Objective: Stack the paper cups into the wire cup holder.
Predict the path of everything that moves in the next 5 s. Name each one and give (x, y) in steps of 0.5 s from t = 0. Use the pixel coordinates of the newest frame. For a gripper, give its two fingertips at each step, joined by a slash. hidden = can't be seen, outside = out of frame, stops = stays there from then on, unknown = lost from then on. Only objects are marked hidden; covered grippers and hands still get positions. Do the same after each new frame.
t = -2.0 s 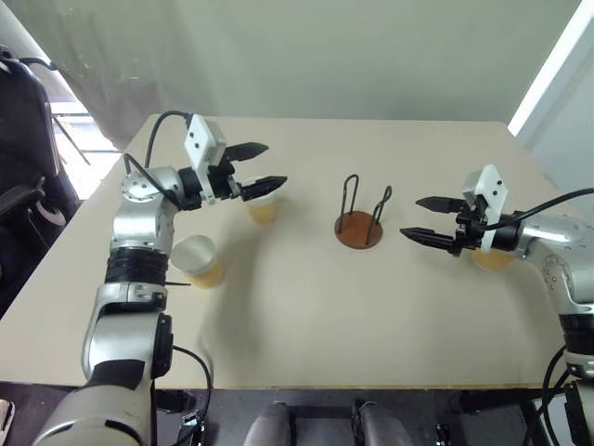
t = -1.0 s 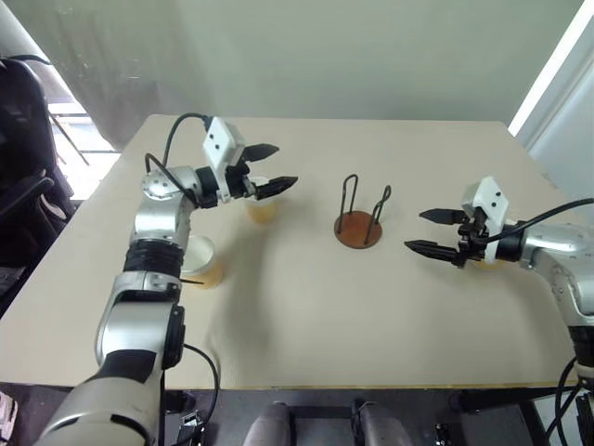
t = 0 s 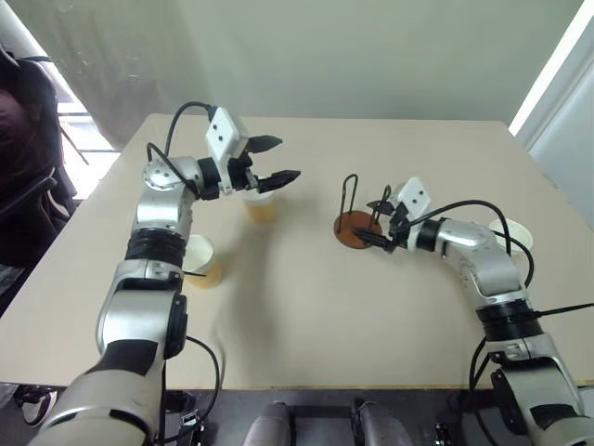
wire cup holder with wooden base: (360, 216) (359, 219) (362, 222) (354, 229) (348, 241) (346, 246) stops
left gripper: (282, 140)/(301, 172) (282, 140)/(300, 173) (283, 152)/(297, 185) (282, 158)/(295, 190) (282, 160)/(295, 192) (281, 160)/(293, 192) (280, 160)/(292, 192) (268, 160)/(276, 196) (257, 171)/(263, 206) (251, 176)/(256, 209) (251, 184)/(256, 215)
right gripper: (366, 204)/(350, 230) (356, 214)/(352, 226) (356, 219)/(356, 226) (349, 228)/(348, 233) (346, 240)/(345, 248) (349, 242)/(350, 258) (364, 243)/(366, 267) (379, 238)/(381, 260) (389, 233)/(391, 254) (395, 232)/(396, 254) (400, 232)/(401, 254)

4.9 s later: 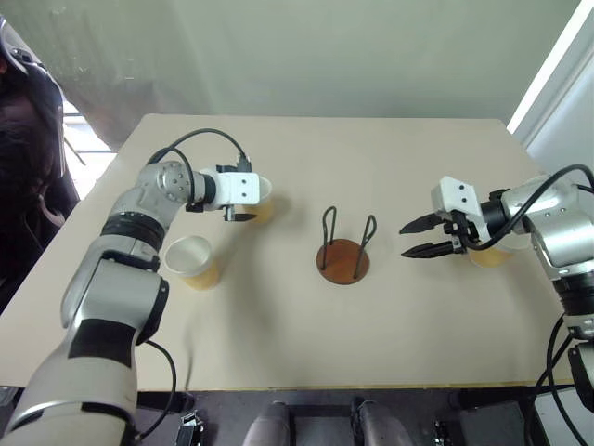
yellow and white paper cup: (260, 200) (253, 197) (248, 196) (271, 177) (304, 154) (335, 151) (348, 168) (351, 184) (350, 202) (352, 224) (351, 242)
left gripper: (251, 183)/(257, 216) (250, 189)/(253, 212) (249, 198)/(251, 209) (270, 182)/(274, 193) (299, 161)/(306, 173) (329, 160)/(335, 173) (343, 177)/(346, 191) (345, 191)/(345, 205) (345, 208)/(344, 222) (354, 210)/(338, 232) (375, 188)/(347, 229)
right gripper: (399, 232)/(401, 255) (401, 231)/(403, 254) (405, 230)/(406, 252) (409, 216)/(411, 240) (412, 210)/(415, 235) (418, 215)/(422, 241) (427, 223)/(432, 249) (431, 226)/(437, 252) (432, 231)/(439, 256) (432, 232)/(439, 258) (438, 231)/(443, 257)

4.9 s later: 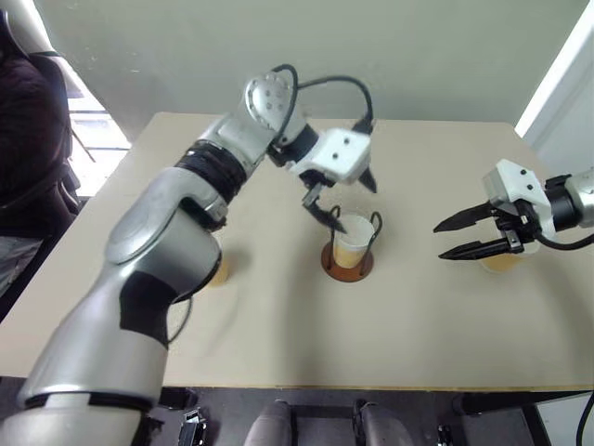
yellow and white paper cup: (506, 245) (506, 245) (506, 245) (506, 245) (506, 245) (505, 244) (505, 243) (505, 243) (505, 243) (500, 239) (479, 222)
left gripper: (376, 192)/(346, 232) (371, 172)/(349, 214) (365, 152)/(352, 196) (356, 138)/(349, 182) (325, 172)/(320, 213) (313, 195)/(306, 235) stops
right gripper: (432, 230)/(438, 256) (460, 234)/(464, 258) (487, 237)/(491, 260) (505, 240)/(507, 264) (509, 244)/(507, 265) (510, 247)/(506, 262) (510, 248)/(505, 260) (510, 248)/(505, 260) (510, 248)/(505, 260) (506, 244)/(502, 255) (487, 228)/(483, 239)

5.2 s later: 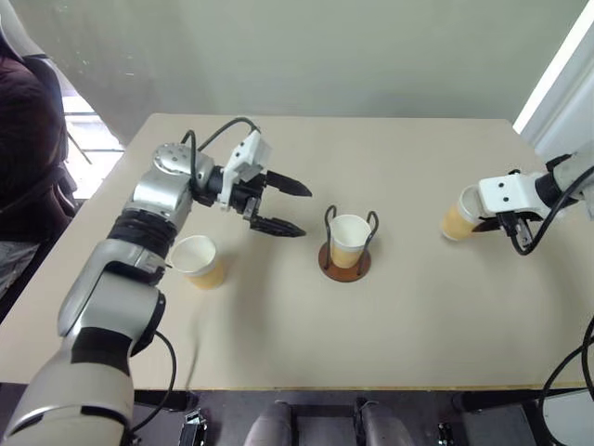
yellow and white paper cup: (467, 213) (443, 190) (413, 179) (370, 171) (360, 193) (358, 206) (355, 216) (352, 226) (349, 233) (346, 233) (344, 233)
left gripper: (312, 195)/(306, 233) (309, 200)/(303, 237) (311, 200)/(305, 237) (313, 203)/(307, 240) (314, 202)/(307, 239) (308, 200)/(302, 237) (302, 199)/(296, 236) (296, 199)/(290, 235) (287, 198)/(283, 234) (258, 206)/(251, 245) (230, 214)/(218, 257)
right gripper: (476, 219)/(471, 230) (454, 198)/(448, 211) (426, 188)/(420, 202) (385, 180)/(380, 195) (374, 203)/(371, 217) (372, 216)/(369, 229) (368, 199)/(367, 221) (363, 183)/(365, 214) (360, 168)/(364, 207) (362, 176)/(368, 214) (365, 183)/(372, 220)

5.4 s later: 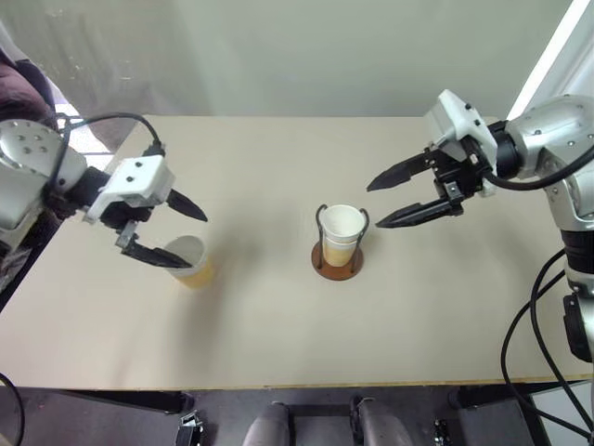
yellow and white paper cup: (189, 261) (187, 262) (187, 263) (187, 263) (188, 259) (200, 239) (230, 209) (281, 163) (326, 166) (342, 182) (345, 190)
left gripper: (207, 220)/(192, 266) (195, 232)/(176, 276) (181, 251)/(159, 295) (180, 263)/(156, 305) (193, 262)/(174, 294) (198, 243)/(194, 254) (227, 215)/(224, 225) (274, 170)/(274, 182) (315, 172)/(315, 185) (330, 186)/(328, 200) (333, 193)/(331, 207)
right gripper: (367, 190)/(375, 225) (368, 192)/(378, 227) (371, 193)/(380, 227) (371, 193)/(381, 226) (370, 195)/(381, 229) (379, 199)/(387, 232) (397, 191)/(403, 222) (405, 190)/(411, 219) (415, 194)/(421, 224) (419, 195)/(425, 225) (419, 197)/(425, 227)

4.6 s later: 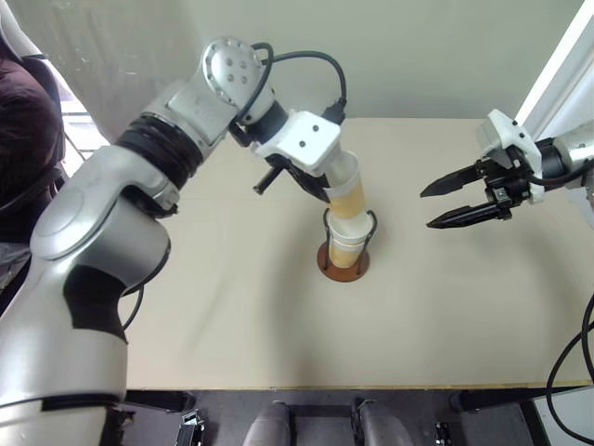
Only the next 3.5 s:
yellow and white paper cup: (344, 185) (346, 191) (349, 196) (355, 203) (355, 215) (355, 227) stops
left gripper: (331, 189)/(329, 203) (334, 194)/(332, 208) (338, 198)/(335, 212) (329, 195)/(328, 211) (306, 189)/(307, 211) (283, 184)/(286, 212) (270, 163)/(285, 186) (262, 154)/(283, 174)
right gripper: (420, 195)/(426, 225) (418, 197)/(425, 227) (417, 200)/(424, 230) (417, 200)/(422, 229) (417, 200)/(420, 226) (418, 199)/(417, 224) (422, 189)/(414, 210) (420, 184)/(409, 203)

